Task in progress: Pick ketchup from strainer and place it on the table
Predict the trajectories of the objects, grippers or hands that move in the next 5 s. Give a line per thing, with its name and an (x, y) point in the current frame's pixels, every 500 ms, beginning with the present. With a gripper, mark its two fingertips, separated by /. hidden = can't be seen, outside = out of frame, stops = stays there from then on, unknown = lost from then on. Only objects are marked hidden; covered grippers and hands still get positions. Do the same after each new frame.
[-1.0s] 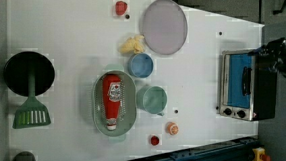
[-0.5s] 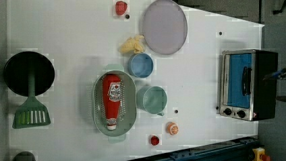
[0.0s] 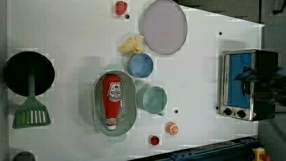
red ketchup bottle: (112, 100) (112, 100) (112, 100) (112, 100) (112, 100) (112, 99) (111, 98) (122, 103) (154, 88) (192, 67) (212, 60)
black robot gripper: (235, 78)/(250, 95) (171, 95)/(170, 99) (140, 103)/(140, 106) (122, 105)/(124, 108) (105, 108)/(109, 109) (104, 98)/(109, 99) (103, 94)/(108, 96) (114, 97)/(118, 99) (147, 81)/(151, 84) (186, 60)/(190, 63) (207, 52)/(211, 56)

